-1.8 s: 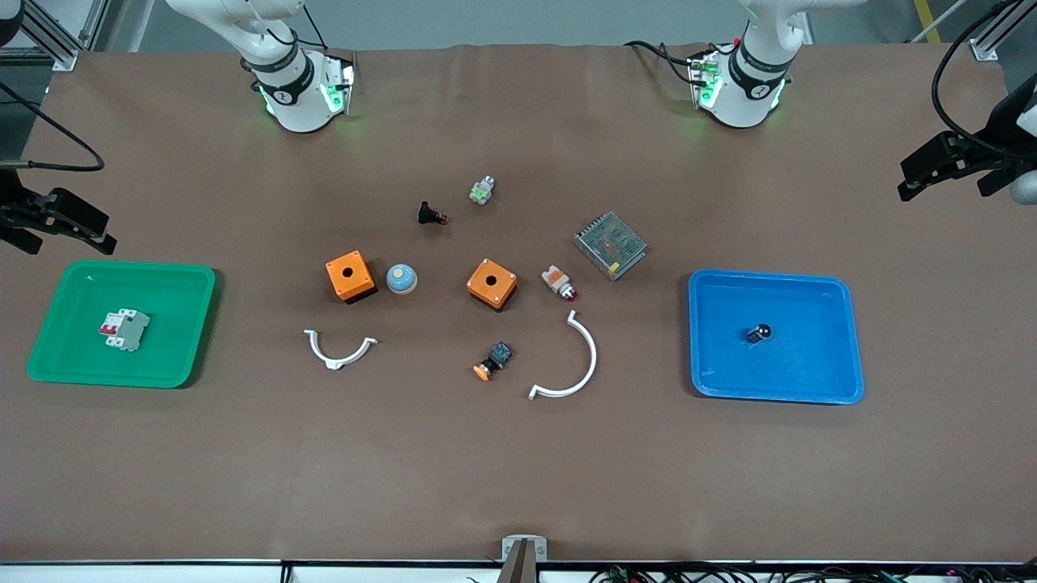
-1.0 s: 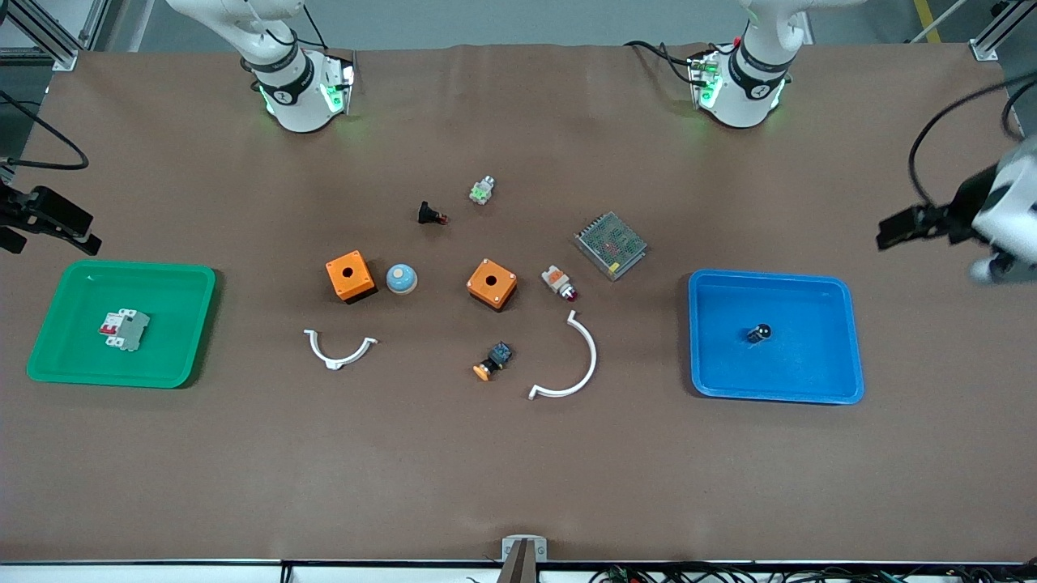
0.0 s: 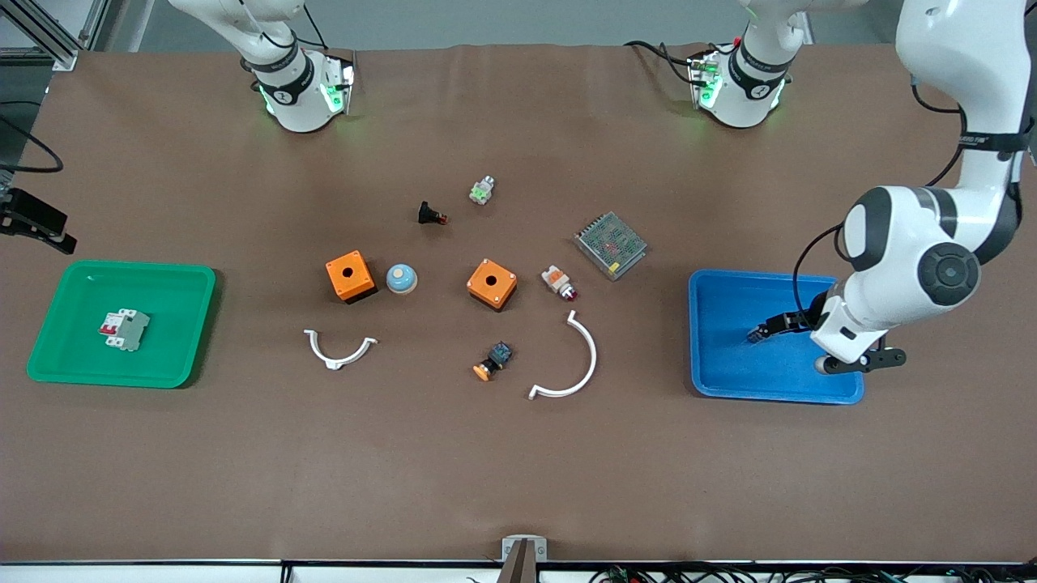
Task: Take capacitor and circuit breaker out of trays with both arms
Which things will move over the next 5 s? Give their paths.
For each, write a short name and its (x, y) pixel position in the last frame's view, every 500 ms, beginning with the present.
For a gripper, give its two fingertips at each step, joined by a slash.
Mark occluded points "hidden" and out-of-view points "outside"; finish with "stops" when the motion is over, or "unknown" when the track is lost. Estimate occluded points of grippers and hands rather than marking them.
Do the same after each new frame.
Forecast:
white circuit breaker with red switch: (123, 329) (123, 329) (123, 329) (123, 329) (123, 329) (123, 329) (121, 324) (120, 317) (200, 303) (335, 291) (416, 290)
small black cylindrical capacitor: (757, 334) (757, 334) (757, 334) (757, 334) (757, 334) (757, 334) (757, 334) (757, 334) (755, 334) (755, 336) (727, 335)
robot's left gripper: (775, 330)/(821, 324) (762, 333)/(796, 328) (756, 331)/(785, 327) (753, 333)/(781, 329) (753, 335)/(781, 331) (754, 337)/(783, 333) (752, 340)/(780, 336) (750, 339)/(777, 335) (748, 338)/(768, 335) (747, 345)/(762, 343) (739, 345)/(756, 345)
robot's right gripper: outside/(71, 248) (0, 321)/(67, 316) (16, 339)/(70, 332) (71, 345)/(117, 339) (105, 330)/(139, 329) (105, 334)/(129, 334) (106, 335)/(125, 335) (94, 323)/(115, 321) (165, 319)/(188, 316) (323, 292)/(344, 289) (406, 290)/(425, 288)

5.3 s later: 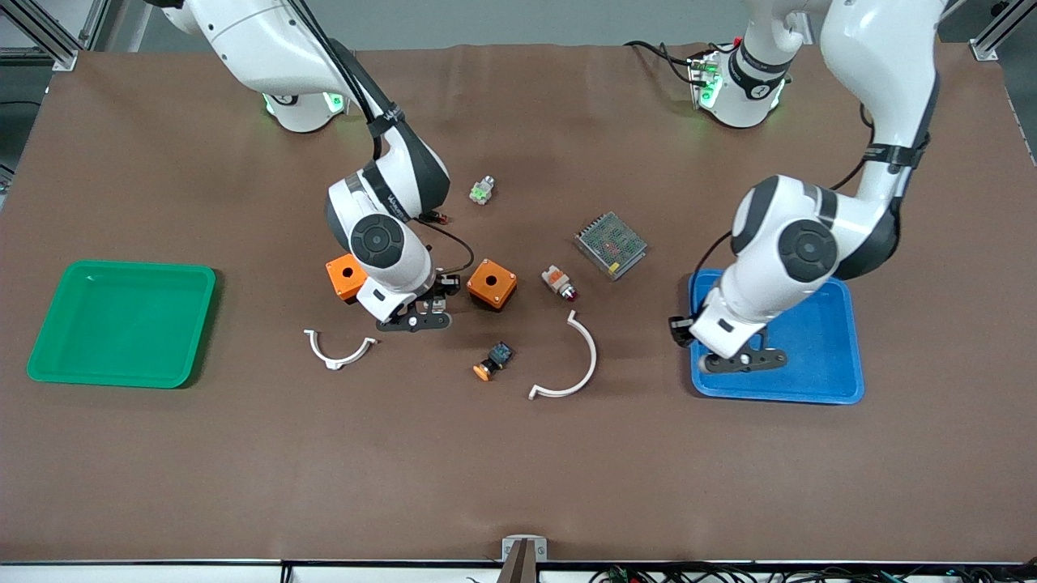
small black cylindrical capacitor: (682, 330) (629, 324) hidden hidden hidden (548, 332) stops
robot's left gripper: (681, 340)/(697, 339) (599, 325)/(615, 322) (558, 306)/(573, 302) (544, 321)/(558, 317) (540, 335)/(563, 329) (564, 374)/(608, 361) (709, 415)/(761, 400) (807, 383)/(868, 367) (886, 318)/(957, 301) (921, 247)/(992, 234) (905, 222)/(974, 212)
robot's right gripper: (423, 296)/(441, 295) (425, 304)/(443, 305) (423, 302)/(448, 304) (392, 268)/(438, 273) (281, 221)/(335, 225) (165, 218)/(221, 217) (123, 221)/(181, 218) (91, 229)/(156, 227) (91, 251)/(155, 248) stops

